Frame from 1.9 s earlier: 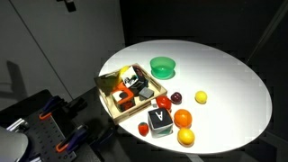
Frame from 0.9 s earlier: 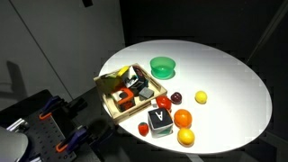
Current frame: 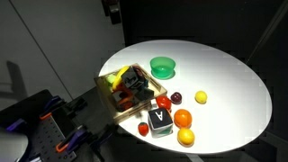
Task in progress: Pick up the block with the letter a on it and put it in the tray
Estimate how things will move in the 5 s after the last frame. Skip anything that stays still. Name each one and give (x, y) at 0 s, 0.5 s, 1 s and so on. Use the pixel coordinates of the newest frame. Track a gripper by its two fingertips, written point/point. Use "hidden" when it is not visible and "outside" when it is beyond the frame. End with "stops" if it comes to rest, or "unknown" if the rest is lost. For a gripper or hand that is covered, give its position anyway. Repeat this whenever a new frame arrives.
gripper: (116, 26)/(110, 18) (131, 44)/(123, 33) (137, 52)/(129, 40) (137, 53)/(128, 41) (137, 66)/(130, 52) (141, 83)/(134, 68) (151, 96)/(142, 80) (159, 108)/(150, 92) (161, 115)/(152, 98) (164, 120)/(154, 103) (165, 125)/(155, 107)

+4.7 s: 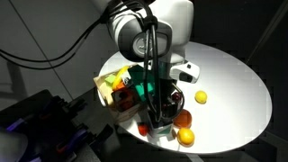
soft block with letter A: (160, 122) (161, 123) (161, 124) (159, 122) (154, 117) (149, 109) (143, 97) (137, 86) (125, 84) (116, 81) (114, 80)
red toy strawberry: (143, 129) (143, 129) (143, 129) (140, 129) (135, 129) (132, 129) hidden hidden hidden hidden hidden
gripper: (165, 122)/(155, 105) (165, 127)/(155, 109) (165, 129)/(156, 112) (162, 126)/(157, 116) (153, 116)/(151, 114) (155, 104)/(153, 102) (152, 91)/(150, 89) (137, 81)/(136, 79) (124, 79)/(122, 78) (115, 75)/(113, 74) (113, 76)/(111, 75)

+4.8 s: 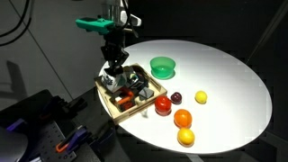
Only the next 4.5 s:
gripper: (114, 74)/(113, 73) (111, 76)/(109, 75) (114, 77)/(112, 76) (120, 78)/(113, 75) (125, 77)/(112, 72) (126, 73)/(113, 67) (127, 68)/(114, 61) (120, 62)/(111, 54) (110, 56)/(101, 48) (107, 51)/(97, 44)

